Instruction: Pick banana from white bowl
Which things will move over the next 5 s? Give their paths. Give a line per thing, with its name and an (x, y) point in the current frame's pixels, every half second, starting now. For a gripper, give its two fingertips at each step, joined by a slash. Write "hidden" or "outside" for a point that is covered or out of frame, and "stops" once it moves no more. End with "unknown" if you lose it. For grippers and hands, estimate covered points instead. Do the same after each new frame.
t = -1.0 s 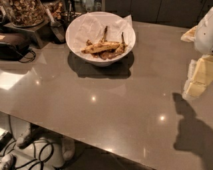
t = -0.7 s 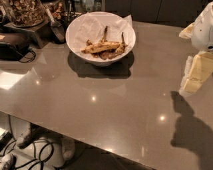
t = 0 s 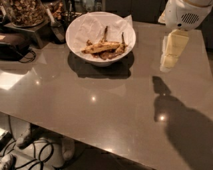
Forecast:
robot gripper: (165, 70)/(159, 21) (154, 62)/(149, 16) (144, 54)/(139, 11) (135, 46)/(131, 6) (125, 43)/(124, 5) (115, 42)/(115, 7) (107, 42)/(108, 9) (105, 43)/(106, 14) (103, 45)/(105, 19) (103, 47)/(105, 26) (104, 49)/(105, 34)

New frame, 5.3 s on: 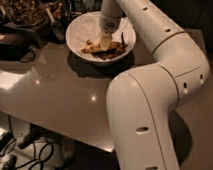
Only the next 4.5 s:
spotted yellow banana: (103, 47) (102, 47) (102, 47) (101, 43) (100, 41) (97, 37) (93, 33) (91, 30) (91, 32) (84, 38)
robot gripper: (104, 50)/(104, 39) (104, 50)/(104, 40) (104, 50)/(104, 41) (103, 46)/(104, 38) (103, 44)/(103, 36) (99, 40)/(100, 32) (96, 36)/(96, 28) (93, 33)/(93, 26) (93, 36)/(93, 28) (86, 42)/(87, 33)

